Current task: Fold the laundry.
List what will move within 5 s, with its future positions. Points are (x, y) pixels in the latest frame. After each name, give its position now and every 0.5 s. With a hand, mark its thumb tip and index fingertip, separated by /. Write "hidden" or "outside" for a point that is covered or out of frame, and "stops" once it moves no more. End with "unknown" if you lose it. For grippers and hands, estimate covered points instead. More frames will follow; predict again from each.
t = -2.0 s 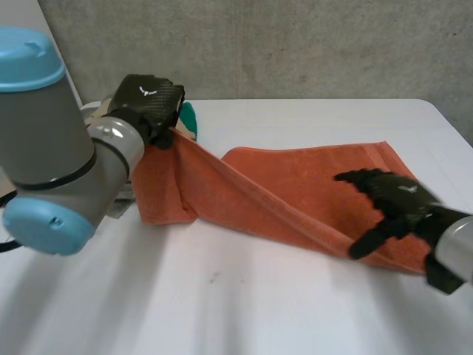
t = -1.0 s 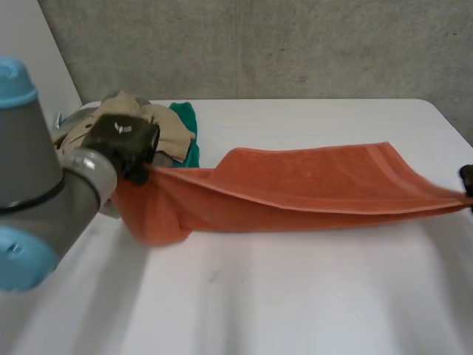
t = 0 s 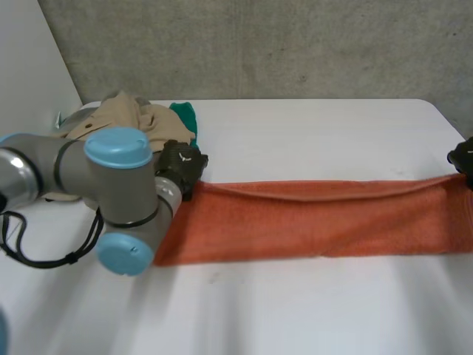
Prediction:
orange towel: (318, 220) (319, 214) (319, 214) (327, 216) (337, 221) (297, 221) (295, 221) (288, 221) (280, 222) (271, 223) (266, 224)
left robot hand: (188, 195)/(198, 181) (193, 180)/(209, 135) (183, 205)/(202, 138) (180, 211)/(201, 143) (165, 214)/(185, 140) (166, 215)/(186, 139) (200, 212)/(224, 136) (202, 218)/(225, 141) (215, 220)/(235, 146) (227, 222)/(246, 150) (236, 223)/(259, 148)
right robot hand: (470, 185)/(458, 170) (460, 182)/(441, 135) outside outside (418, 184)/(400, 160) (267, 255)/(229, 212) (358, 221)/(335, 172) (366, 202)/(349, 171) (352, 208)/(336, 164) (339, 214)/(323, 157) (324, 237)/(313, 172)

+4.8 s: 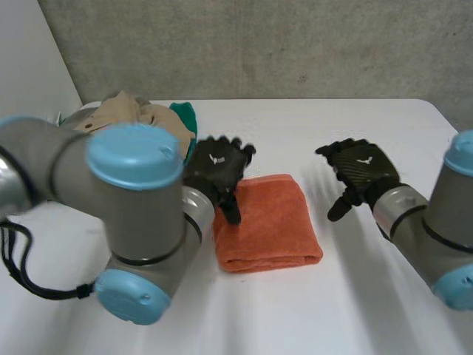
orange towel: (266, 224) (266, 224) (267, 223) (295, 194) (423, 141) (438, 150) stops
khaki shorts: (103, 146) (103, 146) (103, 146) (103, 146) (103, 146) (103, 146) (103, 146) (125, 129) (204, 160) (271, 227) (269, 227)
left robot hand: (235, 221)/(252, 149) (239, 226)/(270, 148) (239, 227)/(269, 149) (244, 215)/(275, 136) (274, 203)/(309, 121) (290, 217)/(332, 133) (176, 181)/(192, 118) (140, 112)/(143, 74) (241, 102)/(250, 52) (228, 136)/(240, 53) (174, 164)/(190, 109)
right robot hand: (332, 217)/(317, 152) (310, 269)/(307, 205) (293, 261)/(290, 200) (329, 192)/(328, 163) (449, 142)/(460, 123) (467, 170)/(470, 145) (412, 206)/(392, 154) (388, 223)/(359, 155) (413, 210)/(395, 137) (400, 210)/(379, 134) (307, 260)/(261, 203)

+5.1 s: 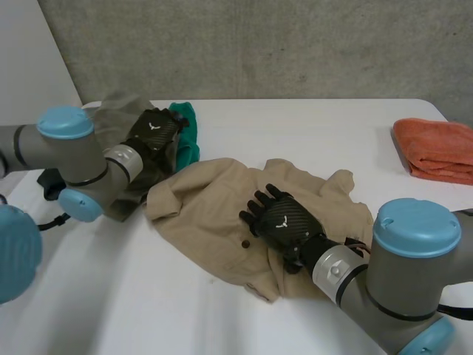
khaki shorts: (269, 227) (269, 227) (269, 227) (269, 227) (269, 227) (269, 227) (270, 226) (271, 226) (276, 220) (285, 206) (286, 193)
green cloth: (181, 143) (174, 138) (151, 133) (128, 128) (91, 122) (33, 111) (52, 119) (70, 128) (81, 133) stops
gray towel: (122, 157) (117, 154) (92, 153) (67, 152) (44, 158) (26, 174) (31, 174) (36, 174) stops
black garment: (107, 164) (103, 164) (111, 158) (118, 153) (116, 145) (102, 135) (110, 142) (117, 149) (122, 154) stops
left robot hand: (170, 172)/(187, 122) (161, 164)/(169, 135) (161, 164)/(169, 135) (161, 164)/(170, 136) (132, 156)/(138, 128) (59, 137)/(58, 107) (102, 166)/(104, 141) (144, 195)/(150, 176) (178, 215)/(185, 197) (196, 221)/(202, 199) (209, 203)/(213, 182)
right robot hand: (291, 269)/(242, 215) (294, 268)/(249, 212) (296, 267)/(251, 211) (298, 267)/(253, 210) (299, 267)/(254, 209) (299, 267)/(254, 209) (318, 256)/(286, 212) (337, 245)/(318, 214) (357, 228)/(341, 197) (377, 204)/(352, 150) (370, 246)/(341, 188)

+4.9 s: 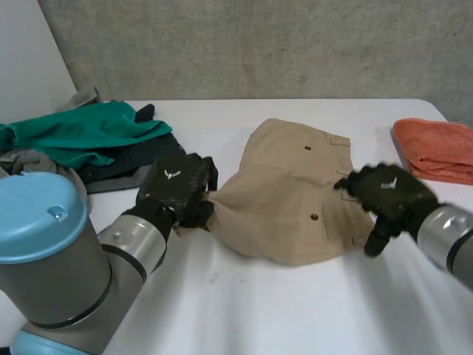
khaki shorts: (287, 196) (282, 181) (278, 180) (275, 196) (273, 206) (273, 206) (273, 206) (273, 206) (268, 199) (255, 196) (253, 196)
left robot hand: (208, 212)/(213, 191) (211, 169)/(215, 147) outside (188, 108)/(193, 38) (209, 195)/(225, 127) (204, 226)/(223, 174) (181, 208)/(196, 163) (205, 224)/(219, 187) (198, 210)/(208, 189) (148, 199)/(157, 169) (149, 241)/(177, 193)
right robot hand: (370, 252)/(336, 186) (371, 221)/(358, 196) (402, 91)/(392, 73) (383, 86)/(371, 41) (353, 205)/(331, 146) (346, 262)/(320, 210) (344, 266)/(320, 215) (344, 266)/(321, 216) (344, 266)/(322, 217) (344, 267)/(320, 217) (332, 268)/(308, 219)

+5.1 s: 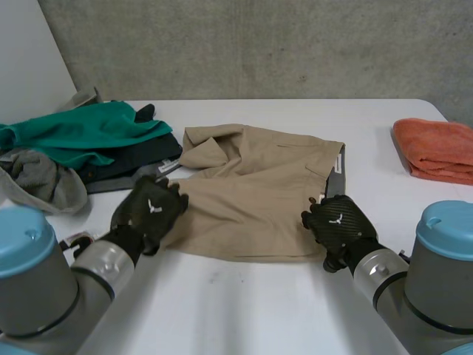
khaki shorts: (253, 196) (253, 196) (253, 196) (278, 233) (280, 134) (275, 132) (273, 197) (268, 242) (266, 248) stops
left robot hand: (152, 251)/(184, 200) (146, 253)/(173, 214) (140, 255)/(163, 228) (155, 307)/(178, 278) (163, 98)/(177, 73) (176, 124)/(187, 102) (169, 271)/(190, 239) (178, 261)/(205, 209) (193, 210)/(215, 168) (184, 220)/(204, 187) (177, 219)/(192, 192)
right robot hand: (330, 268)/(305, 219) (340, 257)/(319, 220) (351, 246)/(333, 220) (412, 274)/(381, 246) (412, 104)/(395, 77) (376, 122)/(365, 100) (383, 226)/(362, 202) (400, 283)/(370, 254) (399, 287)/(370, 257) stops

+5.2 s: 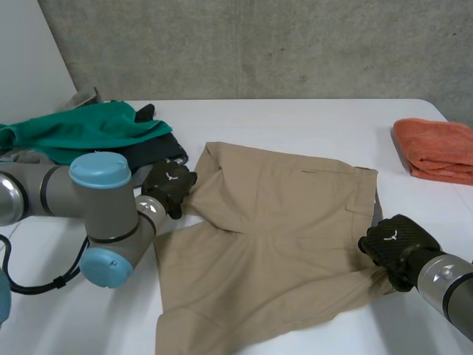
khaki shorts: (265, 248) (263, 247) (262, 244) (264, 239) (271, 246) (280, 229) (288, 211) (288, 211) (288, 211) (288, 211) (303, 214)
left robot hand: (177, 215)/(189, 192) (163, 216)/(175, 176) (156, 245)/(171, 186) (177, 354)/(200, 293) (183, 337)/(200, 319) (195, 247)/(208, 210) (206, 157)/(217, 102) (195, 212)/(211, 140) (197, 219)/(213, 144) (203, 219)/(219, 141) (203, 214)/(218, 134)
right robot hand: (396, 285)/(368, 254) (394, 283)/(367, 252) (391, 273)/(366, 245) (392, 253)/(373, 228) (419, 283)/(389, 250) (400, 231)/(377, 188) (381, 180)/(364, 125) (398, 241)/(370, 187) (428, 227)/(412, 203) (389, 244)/(367, 217) (421, 193)/(403, 170)

